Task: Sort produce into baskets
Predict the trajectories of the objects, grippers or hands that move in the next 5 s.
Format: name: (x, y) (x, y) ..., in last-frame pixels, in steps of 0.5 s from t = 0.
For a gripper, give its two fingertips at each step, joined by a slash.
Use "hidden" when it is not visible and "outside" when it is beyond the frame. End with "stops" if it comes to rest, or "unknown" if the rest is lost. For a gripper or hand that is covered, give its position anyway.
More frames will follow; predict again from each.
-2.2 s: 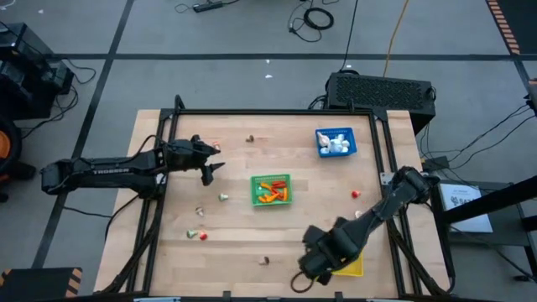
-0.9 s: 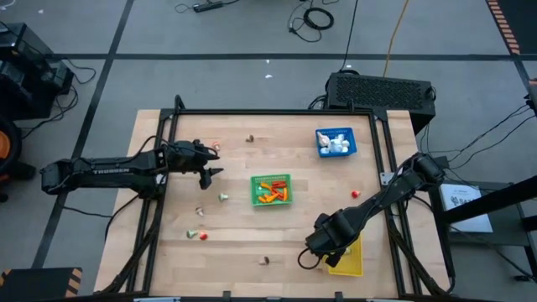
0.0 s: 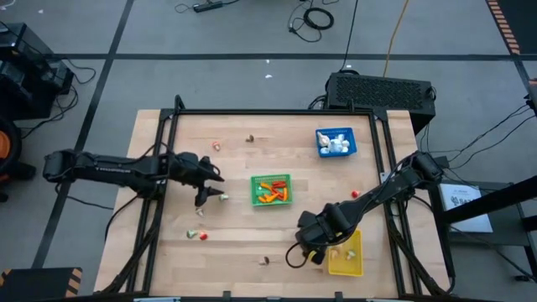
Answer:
green-capped toy mushroom: (223, 197) (223, 197) (223, 197) (223, 197) (229, 202) (237, 213) (237, 214) (237, 213) (237, 211) (241, 213) hidden
robot's left gripper: (224, 181)/(223, 193) (220, 190)/(220, 202) (224, 190)/(224, 202) (224, 190)/(224, 201) (229, 196)/(229, 201) (240, 214)/(236, 221) (240, 214)/(237, 220) (241, 212)/(238, 219) (242, 211)/(239, 218) (242, 209)/(235, 222) (226, 216)/(220, 228)
robot's right gripper: (315, 243)/(320, 233) (307, 248)/(312, 238) (306, 245)/(311, 235) (305, 244)/(310, 234) (286, 234)/(289, 222) (249, 232)/(246, 221) (241, 219)/(238, 210) (240, 217)/(238, 210) (240, 213)/(239, 213) (243, 216)/(243, 216) (292, 232)/(292, 232)

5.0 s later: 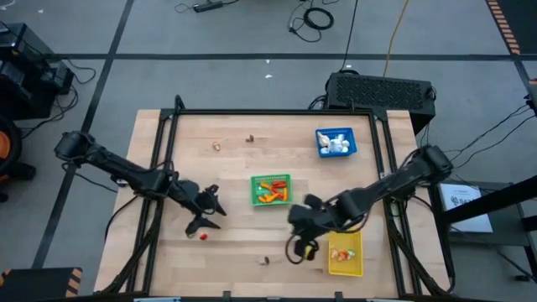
green-capped toy mushroom: (192, 234) hidden hidden hidden hidden hidden hidden hidden hidden (221, 249) (227, 248)
robot's left gripper: (226, 216)/(220, 228) (221, 219)/(216, 232) (219, 213)/(216, 227) (201, 228)/(199, 242) (198, 229)/(197, 243) (195, 226)/(196, 240) (194, 224)/(196, 238) (196, 231)/(196, 234) (204, 230)/(204, 235) (221, 249)/(220, 254) (234, 249)/(232, 254)
robot's right gripper: (292, 232)/(292, 232) (340, 245)/(341, 244) (344, 241)/(348, 236) (310, 257)/(313, 249) (299, 249)/(300, 241) (298, 247)/(299, 238) (297, 246)/(298, 237) (295, 242)/(296, 234) (269, 248)/(269, 239) (237, 252)/(235, 247) (234, 249)/(232, 244)

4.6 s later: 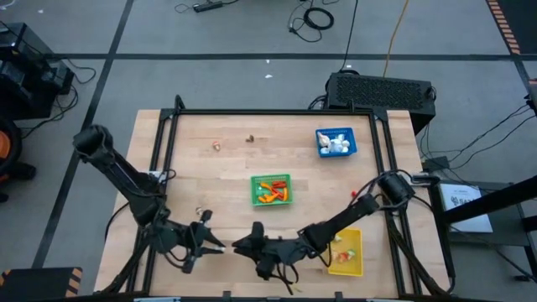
green-capped toy mushroom: (221, 249) (229, 248) (231, 246) (236, 240) (238, 234) hidden hidden hidden hidden hidden (241, 221)
robot's left gripper: (225, 248)/(223, 253) (235, 247)/(233, 253) (235, 246)/(233, 251) (239, 239)/(237, 244) (243, 227)/(243, 232) (245, 215)/(245, 220) (245, 216)/(245, 221) (246, 211)/(247, 216) (247, 211)/(247, 215) (246, 208)/(248, 217) (229, 187)/(231, 201)
robot's right gripper: (235, 250)/(233, 245) (235, 249)/(233, 244) (238, 243)/(236, 238) (242, 240)/(241, 234) (243, 232)/(243, 226) (246, 222)/(247, 217) (247, 216)/(248, 210) (246, 216)/(248, 210) (246, 213)/(247, 209) (245, 214)/(245, 213) (254, 225)/(254, 225)

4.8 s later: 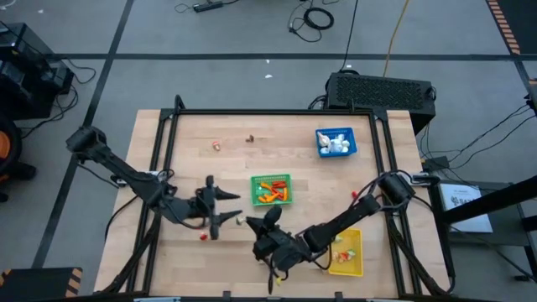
green-capped toy mushroom: (241, 221) hidden hidden hidden hidden hidden (343, 240) stops
robot's left gripper: (241, 198)/(243, 212) (216, 174)/(219, 187) (216, 172)/(221, 185) (218, 176)/(222, 189) (219, 181)/(222, 194) (219, 198)/(219, 212) (208, 220)/(209, 232) (203, 228)/(204, 240) (206, 224)/(207, 236) (204, 226)/(205, 239) (203, 227)/(204, 237)
robot's right gripper: (247, 218)/(247, 218) (273, 235)/(273, 235) (334, 255)/(334, 255) (351, 246)/(351, 245) (353, 246)/(355, 240) (317, 258)/(317, 251) (264, 257)/(262, 249) (253, 251)/(252, 243) (253, 250)/(251, 242) (251, 245)/(250, 237) (251, 245)/(250, 237)

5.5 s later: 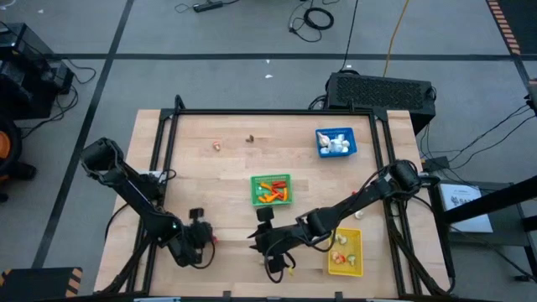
red-capped toy mushroom: (213, 239) (231, 249) (233, 248) (234, 247) (234, 247) hidden hidden hidden hidden hidden (338, 248)
robot's left gripper: (212, 234)/(211, 239) (233, 248)/(232, 253) (235, 247)/(234, 252) (237, 246)/(235, 251) (237, 245)/(236, 249) (237, 237)/(235, 250) (233, 227)/(230, 242) (241, 213)/(239, 229) (230, 184)/(230, 200) stops
robot's right gripper: (250, 245)/(248, 238) (237, 258)/(234, 251) (235, 252)/(233, 244) (235, 251)/(233, 244) (235, 247)/(234, 243) (239, 242)/(239, 242) (295, 240)/(295, 240) (342, 255)/(342, 255) (343, 250)/(343, 250) (343, 252)/(346, 246) (354, 219)/(361, 210)

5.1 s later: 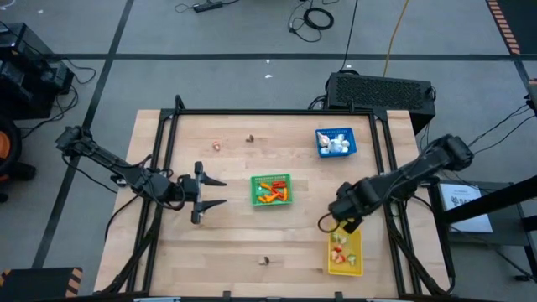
robot's left gripper: (227, 185)/(227, 201) (227, 186)/(227, 202) (227, 186)/(227, 202) (227, 186)/(227, 202) (227, 186)/(226, 202) (227, 186)/(226, 202) (227, 187)/(226, 202) (227, 187)/(226, 202) (226, 183)/(226, 198) (212, 160)/(219, 171) (212, 160)/(219, 172)
robot's right gripper: (357, 216)/(364, 208) (357, 214)/(367, 205) (354, 218)/(364, 210) (356, 218)/(360, 215) (339, 223)/(339, 222) (312, 230)/(312, 229) (339, 255)/(339, 255) (350, 248)/(353, 246) (344, 249)/(351, 244) (309, 191)/(314, 187) (264, 140)/(268, 137)

